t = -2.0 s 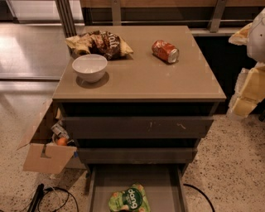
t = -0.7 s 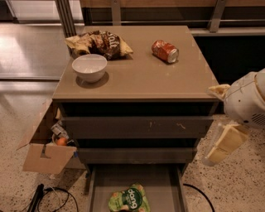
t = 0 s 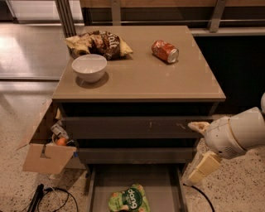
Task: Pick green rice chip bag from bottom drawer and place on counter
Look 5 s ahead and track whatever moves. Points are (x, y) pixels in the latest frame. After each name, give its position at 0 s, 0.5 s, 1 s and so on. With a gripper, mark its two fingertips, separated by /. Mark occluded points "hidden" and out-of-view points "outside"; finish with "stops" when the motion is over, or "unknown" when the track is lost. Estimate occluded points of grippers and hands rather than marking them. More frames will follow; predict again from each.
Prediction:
robot gripper: (188, 125)/(186, 183) (186, 130)/(184, 189) (181, 147)/(177, 206) (181, 161)/(174, 210) (176, 167)/(169, 210) (170, 171)/(164, 210) (163, 174)/(157, 210) (160, 175)/(153, 210) (157, 176)/(149, 210) (154, 177)/(146, 210) (151, 178)/(142, 210)

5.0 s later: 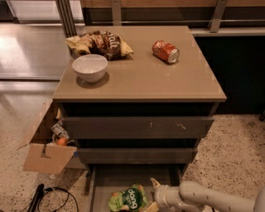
robot gripper: (151, 178)/(142, 210) (146, 179)/(139, 210) (140, 180)/(135, 210) (134, 183)/(131, 210) (132, 186)/(128, 210) (129, 189)/(126, 210) (128, 191)/(126, 208) (128, 192)/(126, 207) (128, 193)/(127, 206) (129, 194)/(128, 205) (132, 192)/(130, 203)

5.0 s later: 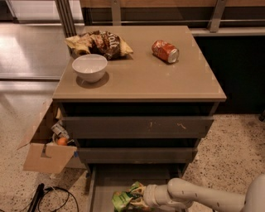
green rice chip bag: (133, 198) (140, 189) (142, 184) (140, 182) (137, 176) (140, 166) (147, 156) (148, 148) (150, 140) (159, 120) (161, 112)
robot gripper: (132, 192)/(130, 203) (138, 184)/(137, 195) (140, 178)/(140, 189) (139, 176)/(139, 187) (137, 170)/(137, 182) (140, 160)/(141, 172) (147, 149)/(147, 162) (148, 141)/(149, 154) (149, 133)/(150, 146) (157, 106)/(157, 119) (159, 96)/(157, 109)

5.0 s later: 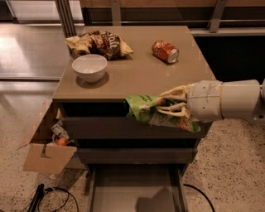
green rice chip bag: (161, 112) (157, 100) (149, 84) (149, 74) (149, 64) (149, 58) (150, 57) (151, 56) (146, 62) (142, 70) (142, 70)
robot gripper: (159, 96)/(157, 109) (154, 84)/(152, 94) (149, 66)/(146, 76) (147, 57)/(145, 66) (145, 48)/(145, 56) (144, 42)/(144, 49) (145, 42)/(145, 49) (145, 42)/(146, 49) (141, 48)/(142, 55) (137, 58)/(139, 65) (136, 59)/(138, 66)

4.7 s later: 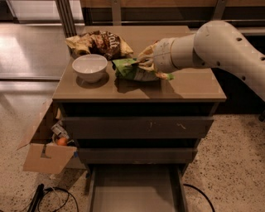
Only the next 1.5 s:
robot gripper: (136, 59)/(138, 65) (136, 58)/(138, 66) (138, 48)/(141, 74) (141, 33)/(145, 86)

